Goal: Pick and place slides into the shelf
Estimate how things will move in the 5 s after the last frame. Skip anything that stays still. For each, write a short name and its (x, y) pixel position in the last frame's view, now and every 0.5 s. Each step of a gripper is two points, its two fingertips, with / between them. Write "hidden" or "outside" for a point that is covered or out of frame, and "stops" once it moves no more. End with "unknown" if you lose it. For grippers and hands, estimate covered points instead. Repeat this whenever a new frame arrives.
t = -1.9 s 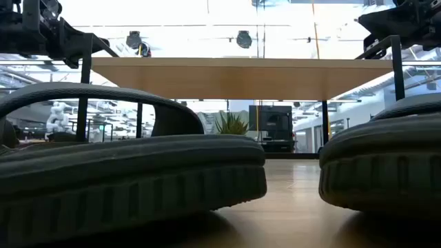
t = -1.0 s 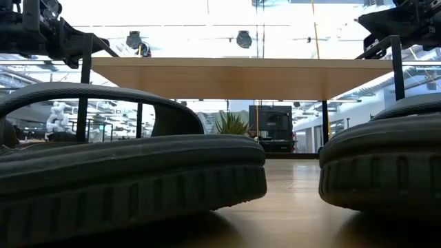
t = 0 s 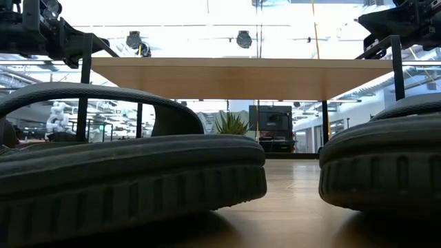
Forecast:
robot's left gripper: (109, 45)/(109, 44) (110, 45)/(109, 44) (109, 36)/(109, 35) (105, 18)/(105, 17) (105, 12)/(105, 12) (106, 17)/(106, 17) (106, 18)/(106, 18) (107, 20)/(107, 20) (108, 26)/(108, 26) (108, 29)/(109, 29) (109, 30)/(109, 30)
robot's right gripper: (361, 21)/(361, 21) (361, 21)/(361, 21) (361, 19)/(361, 19) (358, 16)/(358, 16) (354, 11)/(351, 16) (366, 51)/(364, 62) (417, 62)/(408, 77) outside/(435, 104) outside outside outside

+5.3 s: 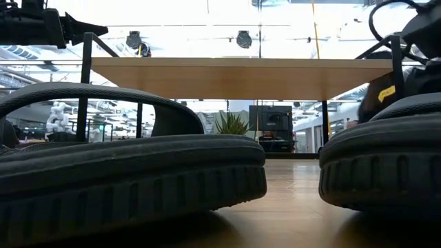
black slide sandal: hidden hidden hidden (429, 37) (401, 29) (354, 16) (308, 3) (308, 15) (308, 27) (309, 36) (309, 42)
robot's right gripper: outside outside outside outside outside outside outside outside (301, 17)/(301, 18) (291, 26)/(291, 26) (294, 40)/(293, 41)

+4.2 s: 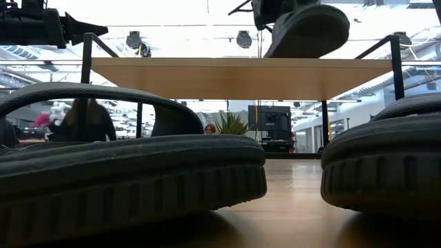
black slide sandal: (308, 32) (309, 38) (310, 44) (311, 50) (312, 48) stops
robot's right gripper: (298, 17)/(298, 18) (291, 30)/(291, 30) (296, 38)/(296, 39) (295, 46)/(295, 46) (298, 43)/(298, 44) (293, 48)/(293, 52) (294, 41)/(289, 61) (293, 29)/(284, 59) (287, 46)/(280, 70) (267, 20)/(260, 34) outside

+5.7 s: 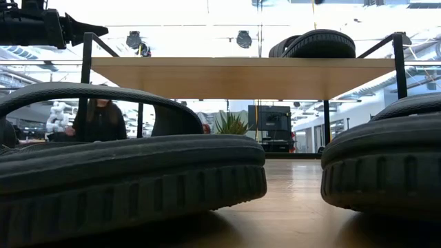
robot's left gripper: (109, 31)/(109, 31) (109, 31)/(109, 31) (109, 31)/(109, 31) (108, 28)/(108, 28) outside (108, 9)/(108, 9) (40, 45)/(40, 45) outside outside outside (3, 96)/outside
robot's right gripper: outside outside (329, 1)/(329, 1) (337, 9)/(337, 9) (342, 6)/(342, 6) (342, 5)/(342, 5) (347, 1)/(347, 1) (349, 0)/(349, 0) (348, 6)/(348, 6) (346, 10)/(346, 10) (345, 12)/(345, 12)

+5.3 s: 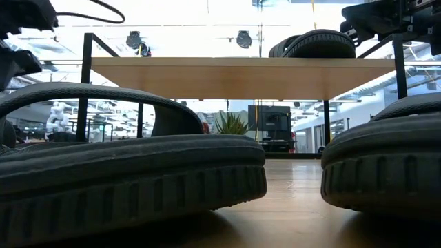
black slide sandal: (1, 138) (1, 138) (1, 138) (1, 138) (6, 126) (8, 82) (30, 16) hidden hidden hidden hidden

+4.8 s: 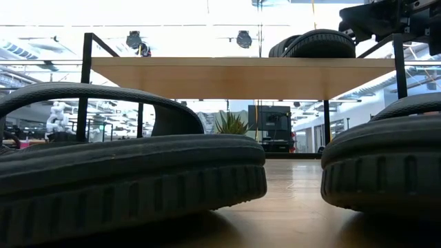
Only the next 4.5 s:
black slide sandal: hidden (170, 1) (183, 19) (184, 30) (183, 37) (188, 42) (191, 46) (191, 45) (190, 48) (190, 49)
robot's left gripper: outside outside (176, 3)/(176, 3) (186, 20)/(186, 20) (179, 35)/(178, 35) (184, 45)/(184, 45) (191, 58)/(191, 57) (194, 68)/(189, 57) (195, 65)/(182, 41) (199, 68)/(185, 48)

